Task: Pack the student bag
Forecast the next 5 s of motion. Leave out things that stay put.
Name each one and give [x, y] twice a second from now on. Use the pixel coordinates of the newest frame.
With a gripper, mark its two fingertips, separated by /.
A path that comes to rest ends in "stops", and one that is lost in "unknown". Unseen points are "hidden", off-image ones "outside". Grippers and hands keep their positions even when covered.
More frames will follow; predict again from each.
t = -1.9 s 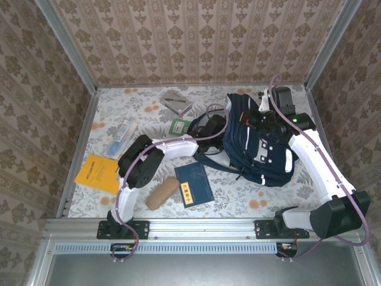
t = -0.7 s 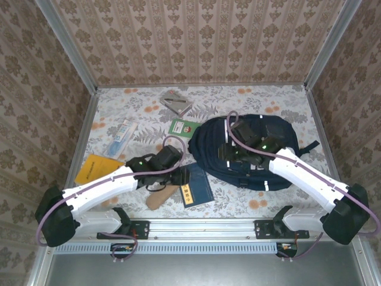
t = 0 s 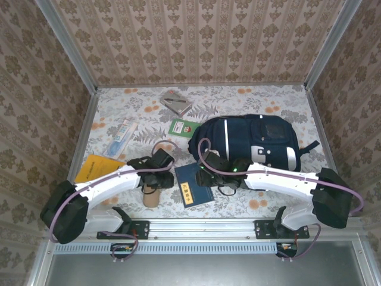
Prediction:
blue book with yellow label: [194, 185] [194, 185] [194, 185] [194, 185] [194, 185] [192, 184] [188, 179] [185, 178] [187, 161] [190, 141] [189, 133]
brown glasses case: [151, 188] [149, 186] hidden hidden hidden hidden hidden [141, 185] stops
robot's left gripper: [163, 183]/[170, 183] [169, 185]/[178, 183] [173, 188]/[181, 185] [179, 188]/[181, 187] [177, 189]/[179, 188] [176, 187]/[178, 187] [174, 184]/[175, 183] [173, 188]/[175, 187] [158, 170]/[166, 163] [176, 144]/[181, 136] [178, 141]/[182, 132]
robot's right gripper: [200, 178]/[209, 177] [200, 185]/[211, 184] [201, 183]/[211, 182] [200, 184]/[210, 183] [200, 184]/[209, 184] [198, 182]/[205, 183] [190, 179]/[195, 181] [185, 176]/[186, 176] [197, 156]/[198, 157] [195, 139]/[196, 140] [195, 135]/[195, 136]

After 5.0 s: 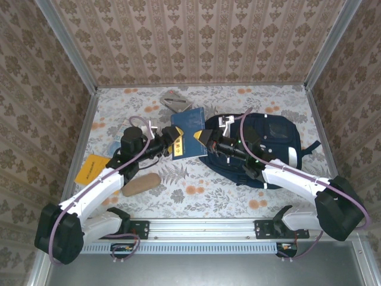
navy backpack: [248, 150] [248, 150] [248, 150] [248, 150] [248, 150] [242, 148] [236, 145] [240, 144] [241, 145] [238, 147] [236, 150]
blue book with yellow label: [189, 133] [187, 132] [179, 130] [175, 134] [174, 136] [183, 138] [196, 138] hidden hidden hidden hidden
robot's left gripper: [178, 141]/[182, 132] [180, 134]/[181, 131] [172, 130]/[172, 129] [167, 134]/[168, 134] [167, 135]/[168, 134] [172, 137]/[173, 136] [204, 136]/[205, 135] [231, 141]/[232, 141] [218, 147]/[233, 142] [166, 144]/[182, 136] [114, 159]/[128, 145]
robot's right gripper: [195, 135]/[195, 136] [194, 135]/[194, 136] [199, 133]/[204, 137] [214, 140]/[223, 141] [218, 140]/[218, 140] [221, 130]/[221, 130] [233, 118]/[233, 118] [234, 116]/[234, 116] [235, 118]/[236, 118] [227, 131]/[233, 132] [207, 136]/[215, 136]

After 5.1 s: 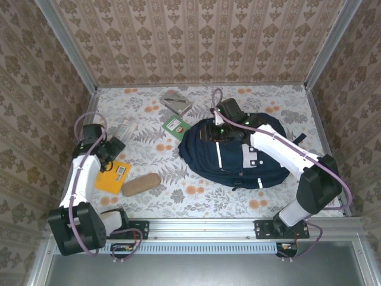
yellow book: [103, 174] [104, 173] [121, 159] [139, 151] [142, 150] [142, 150] [143, 150] [146, 149] [149, 146] [154, 142] [154, 142]
brown glasses case: [141, 185] [141, 185] [148, 184] [153, 186] [154, 186] [154, 186] [154, 189] stops
clear blue stationery pack: [121, 139] [121, 139] [132, 124] [140, 117] [140, 117] [140, 117] [141, 113] [143, 109] stops
robot's left gripper: [107, 162]/[120, 147] [99, 170]/[109, 154] [121, 153]/[133, 142] [138, 148]/[152, 138] [129, 170]/[140, 156] [129, 168]/[140, 155] [131, 166]/[143, 154] [136, 157]/[148, 146] [136, 157]/[145, 149] [141, 151]/[146, 147] [141, 151]/[145, 148]
robot's right gripper: [203, 135]/[211, 135] [190, 135]/[198, 134] [189, 135]/[197, 134] [177, 138]/[184, 138] [157, 140]/[165, 138] [153, 140]/[161, 138] [160, 149]/[166, 147] [162, 149]/[168, 148] [161, 149]/[167, 147] [154, 140]/[161, 138] [160, 135]/[168, 133]

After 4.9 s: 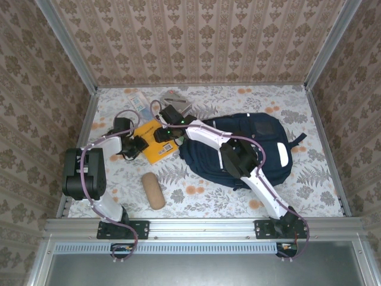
yellow book: [154, 142] [154, 142] [154, 142] [152, 143] [152, 143] [153, 138] [156, 129] [158, 121] [164, 112] [166, 108] [165, 104]
robot's left gripper: [141, 151]/[146, 147] [141, 151]/[145, 148] [141, 151]/[145, 148] [140, 153]/[144, 149] [140, 153]/[144, 149] [137, 152]/[141, 149] [139, 152]/[142, 149] [136, 142]/[143, 132] [148, 122]/[151, 112] [155, 120]/[157, 110] [155, 107]/[155, 106]
robot's right gripper: [158, 137]/[165, 135] [164, 133]/[172, 131] [163, 136]/[171, 133] [162, 142]/[171, 140] [161, 142]/[170, 141] [159, 139]/[165, 141] [155, 146]/[156, 147] [159, 130]/[161, 131] [169, 118]/[170, 119] [169, 114]/[170, 116] [170, 112]/[171, 114]

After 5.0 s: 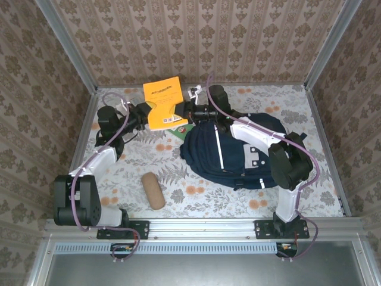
navy backpack: [236, 150] [236, 150] [236, 150] [237, 148] [238, 146] [238, 144] [239, 142] [239, 140] [239, 142] [250, 144] [251, 145]
yellow book: [165, 104] [164, 115] [165, 119] [173, 124] [181, 129] hidden hidden hidden hidden hidden hidden
robot's left gripper: [155, 107]/[155, 106] [153, 115]/[154, 113] [153, 119]/[154, 117] [153, 120]/[154, 118] [168, 127]/[169, 125] [190, 131]/[191, 129] [222, 135]/[223, 133] [228, 142]/[239, 137] [205, 130]/[218, 125] [185, 124]/[195, 120] [184, 123]/[192, 121]
robot's right gripper: [170, 112]/[171, 114] [192, 124]/[200, 126] [208, 143]/[218, 141] [207, 148]/[210, 148] [217, 132]/[217, 132] [227, 119]/[227, 119] [228, 116]/[228, 116] [230, 115]/[230, 115] [235, 119]/[236, 120] [244, 124]/[245, 124] [239, 128]/[247, 129]

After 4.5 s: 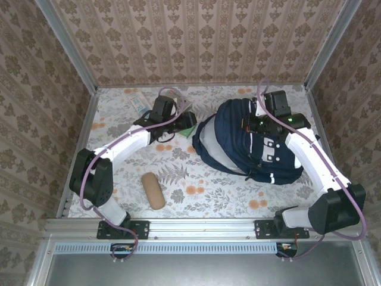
small green notebook: [182, 126] [178, 132] [175, 138] [171, 145] [166, 154] [166, 153] [166, 151] [162, 148] stops
robot's left gripper: [185, 124]/[195, 120] [184, 123]/[192, 121] [174, 122]/[181, 120] [162, 147]/[168, 143] [151, 148]/[159, 144] [151, 155]/[156, 153] [152, 154]/[156, 152] [147, 153]/[151, 151] [145, 153]/[149, 152] [148, 153]/[152, 152] [151, 154]/[155, 152]
robot's right gripper: [244, 123]/[245, 123] [239, 128]/[247, 129] [218, 138]/[226, 138] [193, 142]/[201, 142] [181, 153]/[189, 153] [177, 154]/[185, 155] [177, 152]/[184, 155] [172, 141]/[176, 144] [169, 141]/[172, 143] [158, 140]/[161, 142] [160, 148]/[166, 151]

